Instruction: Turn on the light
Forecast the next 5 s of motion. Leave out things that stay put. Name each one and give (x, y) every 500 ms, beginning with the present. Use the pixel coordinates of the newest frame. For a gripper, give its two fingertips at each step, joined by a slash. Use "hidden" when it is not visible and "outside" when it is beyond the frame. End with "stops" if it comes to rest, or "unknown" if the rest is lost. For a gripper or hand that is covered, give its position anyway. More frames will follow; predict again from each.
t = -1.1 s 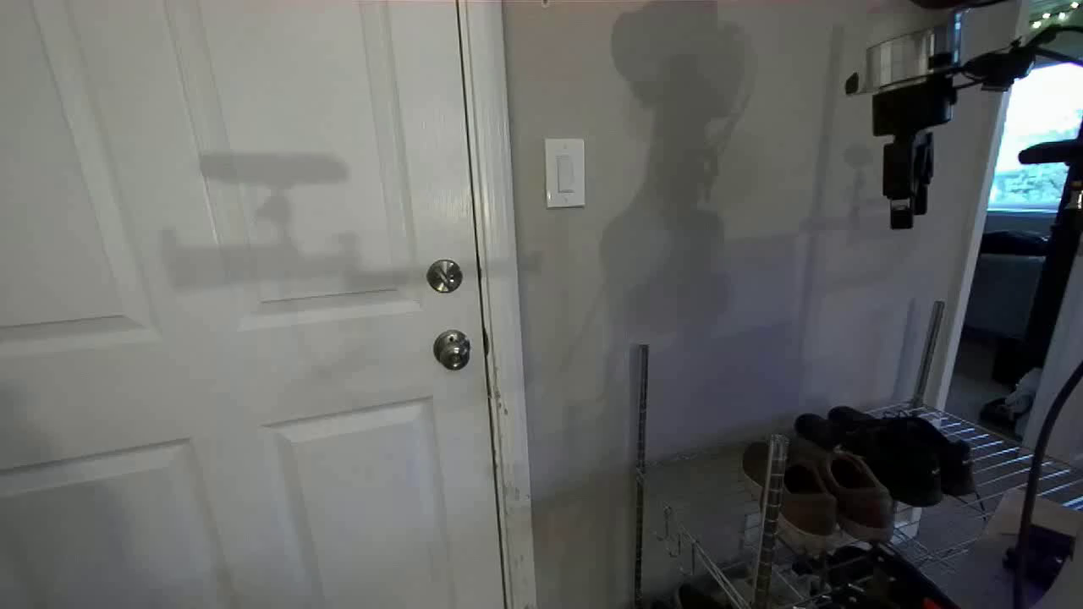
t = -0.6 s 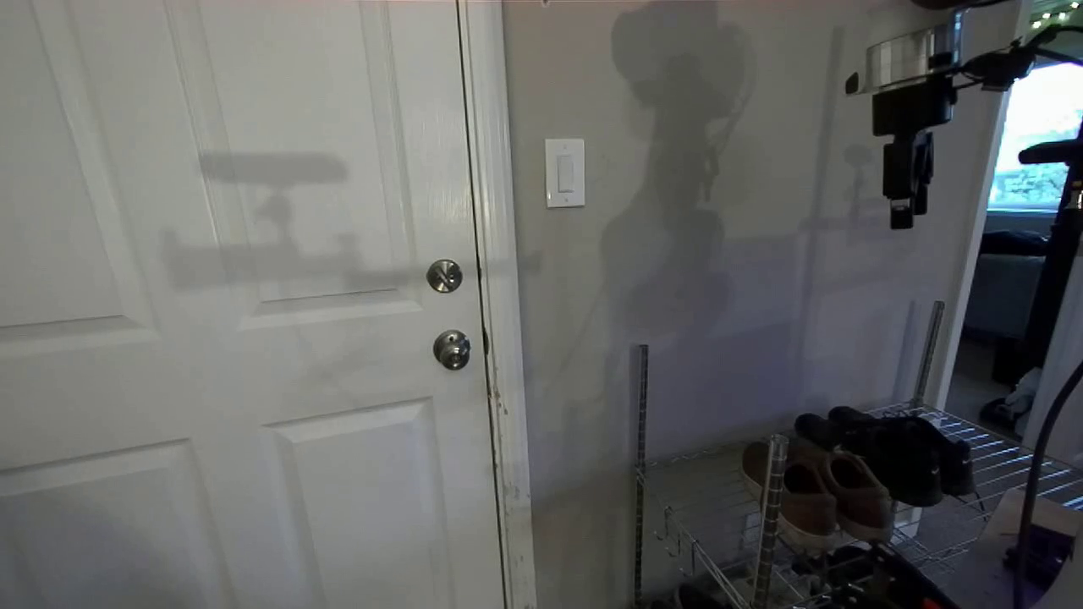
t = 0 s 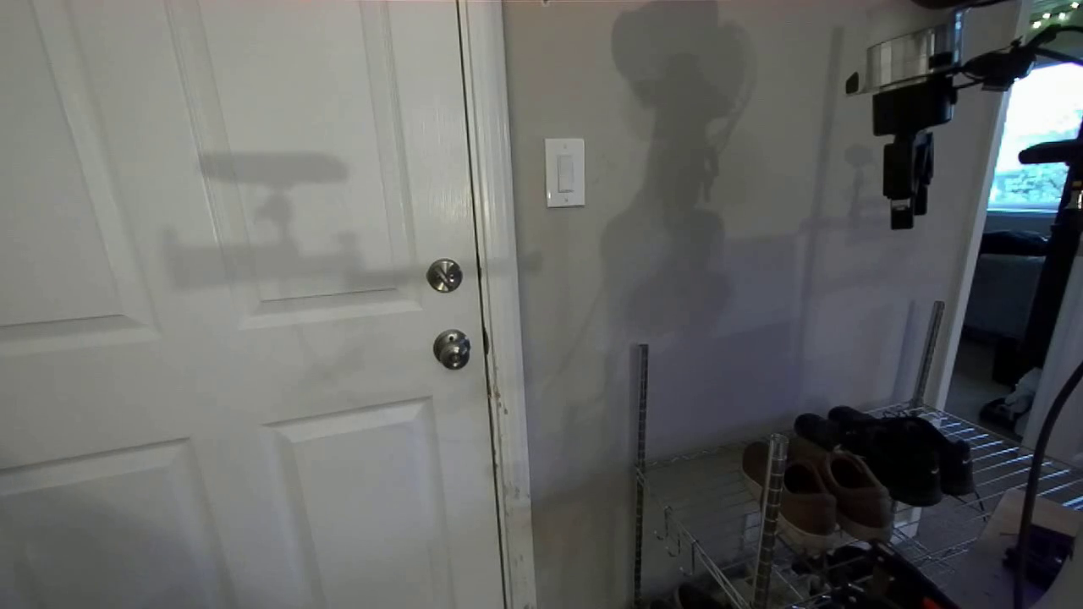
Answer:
gripper: (917, 216)/(902, 228) (870, 223)/(862, 230) (784, 222)/(783, 222) (734, 216)/(733, 216) (691, 208)/(689, 208) (649, 199)/(648, 199) (624, 191)/(622, 191) (595, 170)/(594, 171) (580, 164)/(579, 164) stops

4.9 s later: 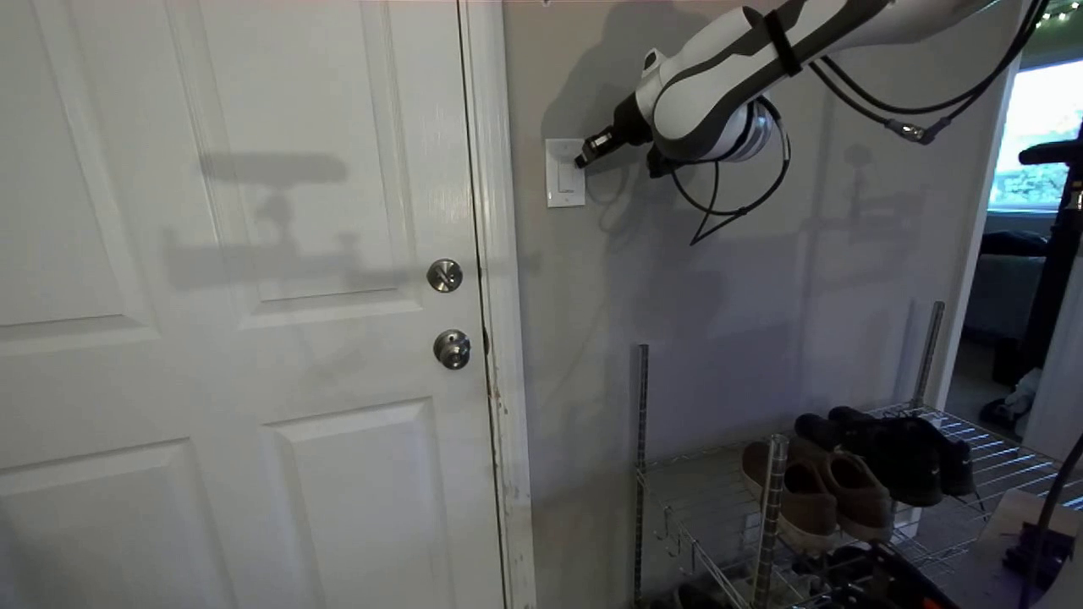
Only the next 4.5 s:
gripper: (581, 163)/(579, 164) (577, 168)/(576, 168) (577, 169)/(576, 169) (573, 165)/(572, 165) (569, 164)/(568, 165) (572, 159)/(570, 159) (572, 159)/(570, 160) (583, 173)/(581, 174) (612, 192)/(611, 192) (638, 209)/(635, 210)

